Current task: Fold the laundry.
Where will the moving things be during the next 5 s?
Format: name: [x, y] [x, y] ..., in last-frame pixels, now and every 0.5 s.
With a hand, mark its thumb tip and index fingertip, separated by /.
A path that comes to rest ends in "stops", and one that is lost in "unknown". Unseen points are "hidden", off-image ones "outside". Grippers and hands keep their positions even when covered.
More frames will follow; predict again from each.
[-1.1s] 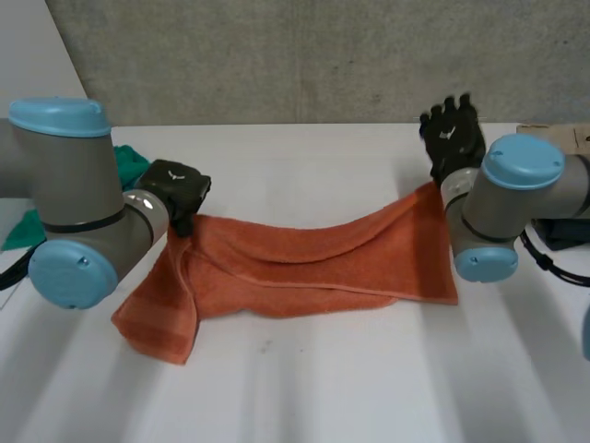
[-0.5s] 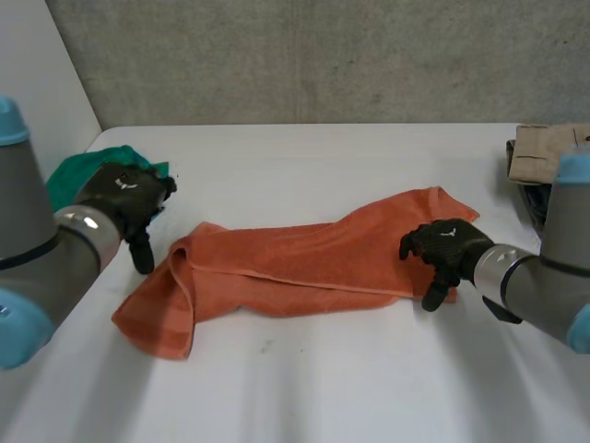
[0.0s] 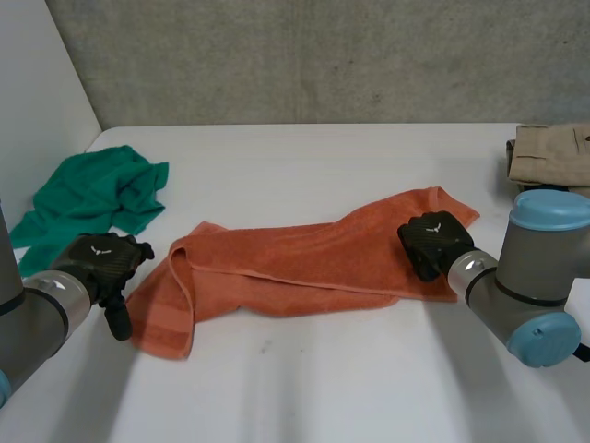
orange towel: [293, 265] [293, 264] [293, 263] [295, 263] [301, 263] [308, 257] [314, 185] [313, 75] [274, 198] [269, 186] [265, 122]
left robot hand: [123, 336]/[150, 255] [121, 336]/[150, 256] [120, 335]/[150, 258] [124, 326]/[154, 248] [137, 302]/[166, 221] [196, 272]/[211, 216] [160, 181]/[165, 167] [109, 76]/[114, 63] [124, 246]/[134, 231] [93, 227]/[102, 213] [62, 134]/[73, 125]
right robot hand: [427, 276]/[415, 265] [424, 271]/[414, 257] [421, 265]/[414, 250] [434, 247]/[428, 230] [469, 208]/[465, 191] [482, 182]/[478, 166] [480, 125]/[478, 111] [468, 50]/[468, 40] [447, 216]/[439, 199] [455, 205]/[447, 189] [485, 122]/[479, 110]

